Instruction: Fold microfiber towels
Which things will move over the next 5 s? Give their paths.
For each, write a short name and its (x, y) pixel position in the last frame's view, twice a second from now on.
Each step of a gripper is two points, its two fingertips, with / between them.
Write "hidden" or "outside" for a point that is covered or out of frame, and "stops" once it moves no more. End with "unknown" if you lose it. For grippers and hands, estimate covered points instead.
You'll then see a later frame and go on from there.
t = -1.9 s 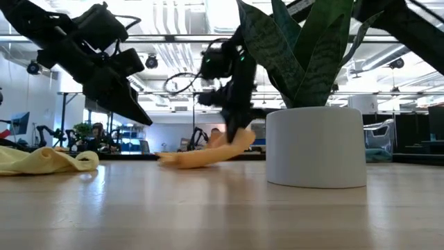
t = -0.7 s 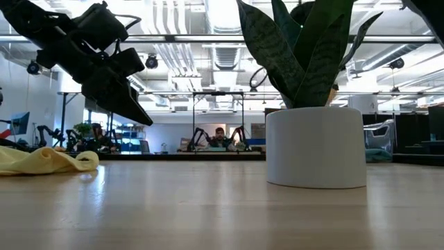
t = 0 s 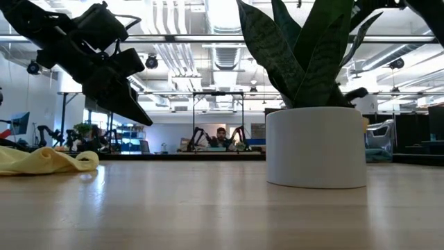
orange microfiber towel: (332, 139) (341, 140) (351, 142) stops
robot's left gripper: (150, 124)/(148, 123) (150, 124)/(148, 123) (150, 124)/(148, 123) (150, 124)/(148, 123) (150, 124)/(148, 123) (151, 123)/(149, 122) (151, 123)/(149, 122) (160, 109)/(159, 107) (156, 54)/(155, 47) (125, 51)/(121, 42) (120, 74)/(113, 65)
robot's right gripper: (353, 137)/(353, 137) (362, 145)/(365, 142) (343, 121)/(353, 117) (353, 128)/(353, 128) (353, 152)/(353, 152) (348, 140)/(348, 140) (359, 151)/(359, 151) (350, 134)/(350, 134) (303, 92)/(303, 92) (300, 49)/(300, 49) outside

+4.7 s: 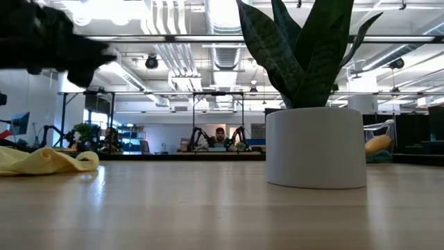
green microfiber towel: hidden hidden hidden hidden hidden hidden hidden (371, 128) (269, 94) (228, 105) (224, 108)
robot's left gripper: (118, 63)/(112, 54) (120, 81)/(114, 72) (121, 92)/(115, 83) (121, 98)/(115, 90) (121, 101)/(115, 94) (121, 101)/(115, 94) (121, 101)/(115, 94) (125, 92)/(120, 84) (135, 70)/(133, 63) (163, 99)/(167, 97) (184, 112)/(190, 115)
robot's right gripper: (305, 5)/(305, 5) outside outside outside outside outside outside (320, 28)/(320, 28) (247, 7)/(247, 7) (222, 23)/(222, 23) (233, 25)/(233, 25)

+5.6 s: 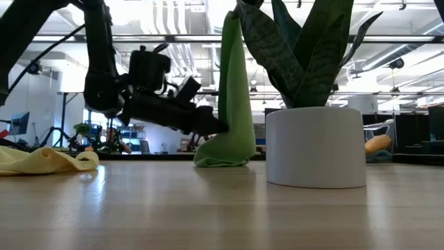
green microfiber towel: (230, 108) (232, 108) (231, 106) (210, 101) (196, 103) (184, 117) (198, 144) (194, 162) stops
snake plant in white pot: (312, 96) (312, 96) (312, 96) (312, 96) (312, 96) (312, 96) (312, 96) (312, 96) (312, 96) (319, 95) (323, 95)
robot's left gripper: (218, 126)/(228, 128) (220, 123)/(230, 124) (222, 130)/(222, 130) (176, 93)/(176, 93) (155, 63)/(155, 63) (132, 88)/(132, 88) (105, 147)/(105, 147) (105, 121)/(96, 115) (159, 128)/(160, 130) (151, 148)/(152, 152) (128, 156)/(127, 161)
robot's right gripper: (235, 23)/(235, 23) (236, 23)/(236, 23) (237, 23)/(237, 23) (240, 29)/(240, 29) (236, 55)/(236, 55) (248, 84)/(248, 84) (275, 126)/(275, 126) (269, 114)/(267, 116) (248, 151)/(249, 148) (251, 118)/(247, 124) (259, 165)/(256, 164)

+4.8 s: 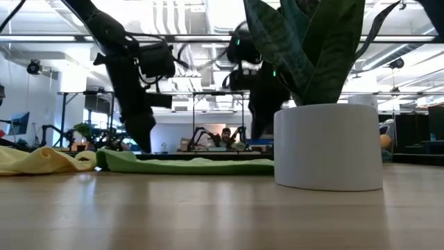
green microfiber towel: (196, 165) (193, 164) (196, 163) (198, 163) (198, 163) (200, 161) (197, 163) (194, 166) (208, 166) (216, 166) (216, 166)
snake plant in white pot: (323, 95) (323, 95) (323, 95) (323, 95) (323, 95) (323, 95) (323, 95) (323, 95) (323, 95) (326, 96) (358, 107)
robot's left gripper: (147, 148)/(148, 152) (106, 155)/(103, 158) (143, 139)/(142, 141) (150, 133)/(140, 134) (136, 141)/(130, 148) (121, 175)/(114, 178) (156, 124)/(154, 130) (147, 165)/(144, 171) (144, 123)/(143, 125) (151, 129)/(139, 127) (135, 131)/(120, 128)
robot's right gripper: (253, 145)/(252, 145) (259, 164)/(257, 157) (243, 133)/(244, 131) (260, 141)/(255, 138) (252, 149)/(250, 148) (243, 158)/(239, 151) (237, 137)/(235, 138) (264, 180)/(259, 178) (280, 151)/(273, 147) (285, 154)/(272, 153) (322, 161)/(301, 163)

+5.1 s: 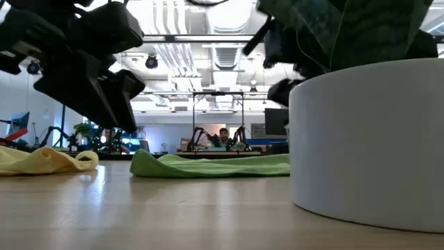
green microfiber towel: (216, 166) (216, 166) (217, 166) (217, 167) (217, 165) (215, 151) (213, 137) (210, 140) (213, 153) (216, 159) (216, 158)
robot's left gripper: (133, 131)/(117, 129) (135, 138)/(121, 136) (132, 142)/(118, 141) (142, 160)/(128, 165) (148, 155)/(136, 161) (149, 161)/(148, 162) (135, 89)/(135, 89) (147, 87)/(147, 87) (151, 136)/(151, 136) (154, 141)/(154, 141) (154, 142)/(154, 142)
robot's right gripper: (322, 159)/(301, 159) (321, 161)/(306, 157) (329, 176)/(312, 173) (334, 177)/(315, 176) (324, 178)/(314, 177) (318, 172)/(317, 172) (323, 129)/(323, 129) (269, 117)/(269, 117) (261, 148)/(261, 148) (255, 155)/(255, 155) (249, 144)/(249, 144)

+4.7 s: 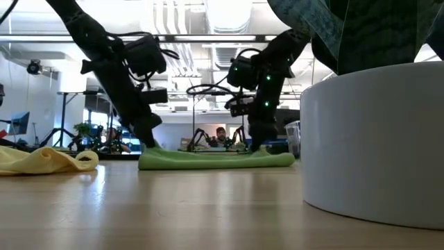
green microfiber towel: (216, 159) (216, 157) (216, 158) (214, 160) (212, 161) (212, 161) (190, 160) (205, 163) (231, 162) (238, 162) (236, 163)
robot's left gripper: (152, 146)/(152, 146) (152, 144)/(152, 144) (148, 145)/(148, 145) (149, 143)/(150, 144) (134, 123)/(139, 127) (161, 162)/(163, 165) (186, 137)/(187, 140) (171, 130)/(173, 133) (184, 133)/(186, 136) (205, 151)/(206, 154) (189, 155)/(188, 157)
robot's right gripper: (253, 153)/(253, 153) (249, 145)/(249, 145) (244, 145)/(244, 145) (242, 152)/(242, 150) (240, 140)/(242, 138) (253, 166)/(252, 164) (263, 154)/(259, 147) (238, 157)/(241, 155) (251, 147)/(248, 140) (246, 155)/(244, 155) (258, 169)/(253, 168)

